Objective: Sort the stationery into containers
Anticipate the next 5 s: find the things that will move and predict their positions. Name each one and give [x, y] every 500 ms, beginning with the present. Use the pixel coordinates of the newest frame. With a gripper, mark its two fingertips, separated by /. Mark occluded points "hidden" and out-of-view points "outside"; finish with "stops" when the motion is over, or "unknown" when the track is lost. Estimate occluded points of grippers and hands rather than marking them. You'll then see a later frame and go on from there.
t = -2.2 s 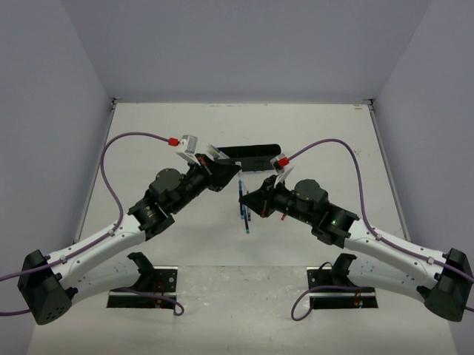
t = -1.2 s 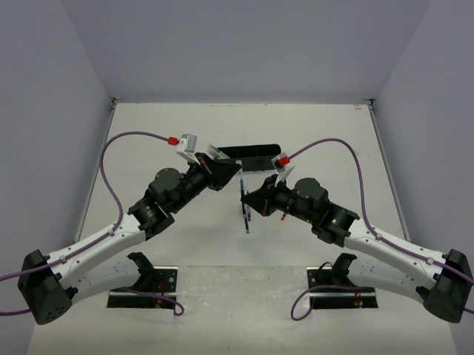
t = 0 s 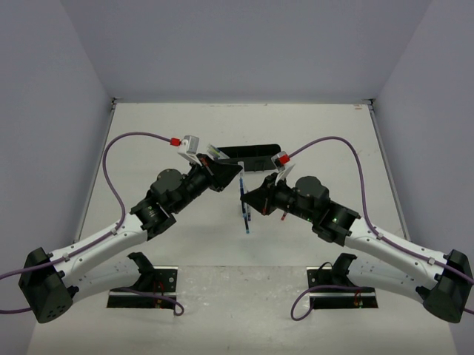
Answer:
blue pen: [242, 195] [243, 194] [243, 192] [244, 192] [245, 192] [246, 194] [247, 197] [248, 205] [249, 207] [251, 208] [253, 207]
clear pen cap: [241, 167] [241, 168] [241, 167] [242, 169] [244, 170] [245, 175] [245, 181] [246, 190] stops
robot's left gripper: [239, 166]/[240, 166] [239, 167]/[240, 167] [239, 166]/[240, 167] [239, 167]/[242, 169] [245, 172]/[246, 173] [247, 180]/[247, 180] [244, 174]/[247, 184] [248, 176]/[249, 180] [250, 181]/[250, 181] stops
robot's right gripper: [242, 196]/[243, 196] [243, 194]/[243, 194] [243, 190]/[243, 190] [242, 188]/[242, 187] [242, 188]/[243, 188] [238, 191]/[238, 190] [240, 199]/[241, 198] [241, 205]/[241, 204] [242, 206]/[242, 205] [243, 207]/[244, 206] [246, 204]/[246, 203]

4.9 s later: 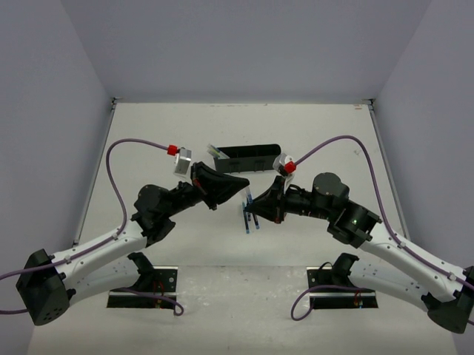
blue pen: [253, 208] [252, 203] [251, 199] [251, 198] [246, 195] [246, 194] [246, 192] [247, 193] [249, 194] stops
clear pen cap: [248, 192] [248, 186] [248, 180] [248, 180] [242, 175] [242, 174] [242, 172] [243, 173] [245, 174] stops
robot's left gripper: [249, 183]/[249, 183] [246, 174]/[247, 175] [252, 182]/[254, 184] [254, 183]/[254, 186] [248, 180]/[249, 182] [247, 178]/[248, 180] [247, 177]/[249, 181] [247, 170]/[257, 191] [240, 158]/[250, 169] [245, 162]/[250, 168] [251, 168]/[253, 171]
robot's right gripper: [246, 205]/[246, 204] [244, 201]/[245, 200] [244, 197]/[244, 196] [244, 196]/[245, 195] [242, 201]/[246, 192] [239, 206]/[241, 200] [239, 203]/[239, 202] [241, 204]/[241, 203] [243, 204]/[243, 203] [244, 201]/[244, 200] [245, 200]/[245, 200]

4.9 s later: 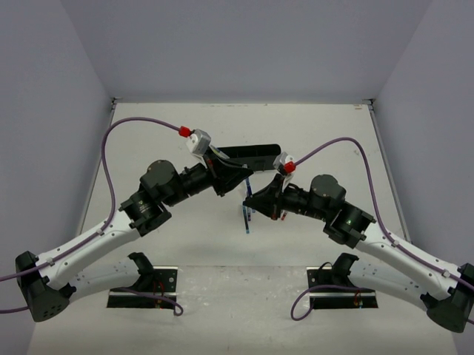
blue pen: [250, 192] [253, 193] [251, 188] [249, 182] [257, 172] [256, 171] [257, 170] [257, 170] [261, 179] [264, 195] [262, 199]
clear pen cap: [246, 171] [249, 173] [247, 168] [245, 161] [256, 151] hidden [256, 149] [256, 149] [260, 159] [262, 174] [257, 178]
robot's left gripper: [250, 168]/[252, 170] [256, 173]/[257, 176] [260, 182]/[261, 184] [253, 180]/[256, 184] [245, 168]/[251, 175] [251, 139]/[265, 146] [254, 144]/[262, 148] [259, 147]/[260, 148] [265, 157]/[266, 158] [269, 175]/[269, 176] [269, 177]/[270, 179]
robot's right gripper: [245, 200]/[245, 200] [248, 203]/[249, 202] [247, 190]/[248, 189] [244, 191]/[244, 191] [250, 180]/[251, 180] [250, 180]/[251, 180] [252, 180]/[252, 179] [251, 179]/[251, 179] [255, 187]/[255, 186] [257, 202]/[258, 202] [256, 204]/[256, 203]

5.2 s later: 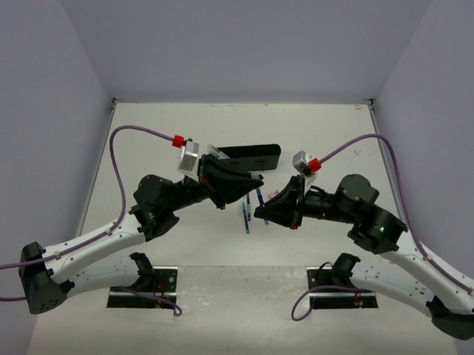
blue pen: [261, 201] [259, 194] [258, 189] [258, 189] [258, 189] [261, 196] [261, 204] [254, 201] [255, 199] [257, 197] [256, 203]
clear pen cap: [256, 179] [255, 172] [254, 168] [254, 168] [255, 168] [258, 176] [258, 183] [252, 181] [254, 179] [258, 178] [260, 184]
robot's left gripper: [264, 182]/[264, 183] [258, 174]/[262, 187] [250, 161]/[259, 182] [250, 154]/[257, 164] [260, 162]/[261, 164] [262, 175]/[263, 176] [264, 184]/[264, 186] [256, 181]/[256, 182] [257, 173]/[258, 175] [261, 177]/[262, 178] [265, 190]/[266, 192]
robot's right gripper: [255, 209]/[256, 208] [251, 200]/[251, 199] [250, 200]/[250, 199] [250, 200]/[250, 199] [251, 198]/[251, 197] [255, 208]/[255, 207] [254, 214]/[254, 213] [247, 209]/[248, 209] [244, 203]/[244, 202] [243, 210]/[245, 200] [247, 203]/[250, 194]

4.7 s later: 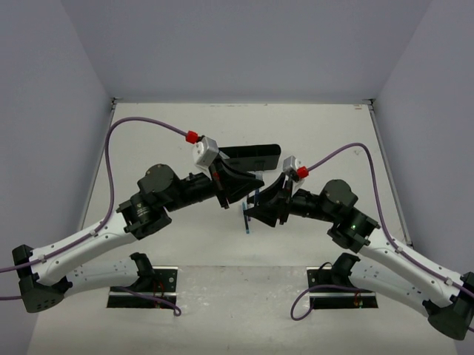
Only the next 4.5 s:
blue pen: [257, 197] [256, 207] [262, 174] hidden hidden hidden [267, 158] stops
clear pen cap: [259, 177] [261, 189] [269, 159] hidden hidden hidden [258, 155] stops
robot's left gripper: [263, 180]/[264, 181] [265, 191]/[266, 193] [231, 158]/[254, 173] [193, 173]/[217, 184] [197, 184]/[220, 196] [191, 190]/[217, 197] [173, 193]/[201, 196] [177, 196]/[204, 201] [182, 200]/[209, 207] [182, 200]/[209, 207]
robot's right gripper: [245, 210]/[247, 199] [249, 201]/[249, 200] [257, 169]/[257, 169] [268, 135]/[269, 135] [270, 131]/[272, 130] [272, 136]/[281, 136] [263, 167]/[274, 165] [248, 210]/[257, 208] [250, 202]/[255, 201] [249, 204]/[253, 204]

